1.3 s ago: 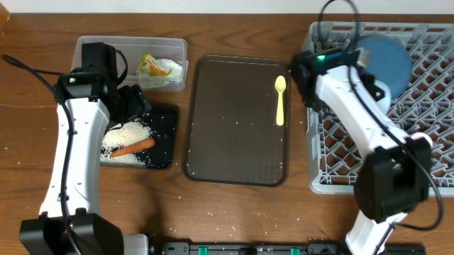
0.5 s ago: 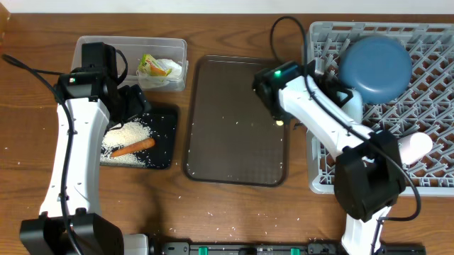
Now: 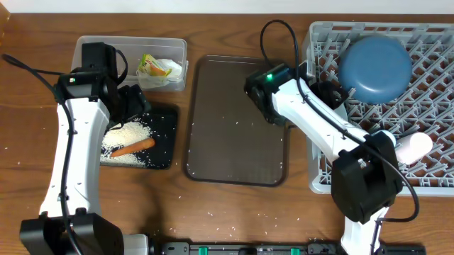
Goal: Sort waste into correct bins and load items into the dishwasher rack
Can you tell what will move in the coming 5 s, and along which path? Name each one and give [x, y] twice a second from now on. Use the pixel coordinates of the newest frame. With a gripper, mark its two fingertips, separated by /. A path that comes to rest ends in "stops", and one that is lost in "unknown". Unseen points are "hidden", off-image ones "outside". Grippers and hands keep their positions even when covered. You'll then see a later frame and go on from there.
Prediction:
yellow plastic spoon: hidden hidden hidden [280, 99] [278, 100] [276, 101] [275, 101] [321, 69] [370, 90] [394, 116] [386, 128]
robot's right gripper: [328, 103]/[346, 95] [260, 68]/[279, 65] [259, 94]/[273, 92] [273, 92]/[285, 92] [274, 98]/[284, 98] [280, 98]/[280, 98] [274, 98]/[274, 98] [323, 64]/[323, 64] [404, 92]/[404, 92] [402, 108]/[403, 110] [392, 99]/[398, 107]

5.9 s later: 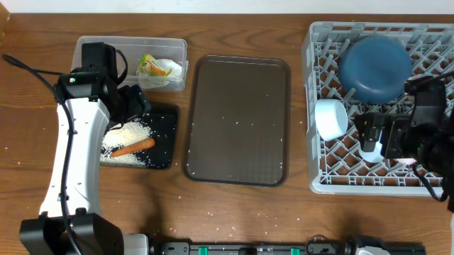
robot's left gripper: [107, 125]/[140, 109] [107, 125]/[140, 109] [107, 126]/[140, 109] [107, 126]/[140, 109] [107, 126]/[140, 109] [107, 125]/[140, 109] [95, 96]/[131, 79] [108, 126]/[145, 120] [115, 141]/[152, 138] [118, 143]/[154, 140] [121, 146]/[157, 144]
robot's right gripper: [357, 117]/[402, 118] [343, 108]/[385, 103] [312, 152]/[348, 143] [316, 151]/[354, 141] stops

